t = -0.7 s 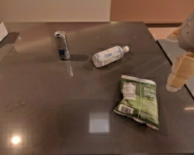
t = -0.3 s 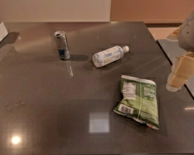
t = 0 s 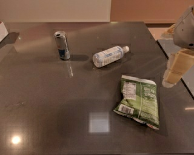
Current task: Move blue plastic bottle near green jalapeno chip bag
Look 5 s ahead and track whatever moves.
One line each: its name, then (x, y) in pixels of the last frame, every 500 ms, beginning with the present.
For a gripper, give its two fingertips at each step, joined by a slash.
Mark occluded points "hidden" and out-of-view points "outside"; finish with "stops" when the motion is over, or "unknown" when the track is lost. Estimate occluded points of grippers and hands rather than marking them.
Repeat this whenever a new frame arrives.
blue plastic bottle: (110, 56) (110, 56) (110, 56) (110, 56) (110, 56) (110, 56) (110, 56) (110, 56) (110, 55) (111, 52) (117, 49)
robot gripper: (167, 85)/(162, 36) (154, 76)/(147, 33) (142, 68)/(135, 29) (134, 63)/(127, 28) (129, 61)/(121, 30) (124, 62)/(116, 33) (121, 64)/(112, 38) (116, 63)/(107, 42) (114, 60)/(107, 46) (114, 56)/(108, 47) (119, 53)/(113, 44)

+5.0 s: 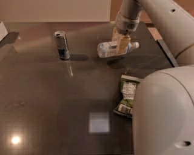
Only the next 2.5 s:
blue plastic bottle: (117, 49) (123, 49) (127, 54) (129, 61) (127, 66) (126, 68)
robot gripper: (119, 53)/(113, 44) (126, 54)/(119, 43) (130, 59)/(123, 48) (132, 66)/(125, 55) (130, 71)/(123, 60) (129, 73)/(122, 62)

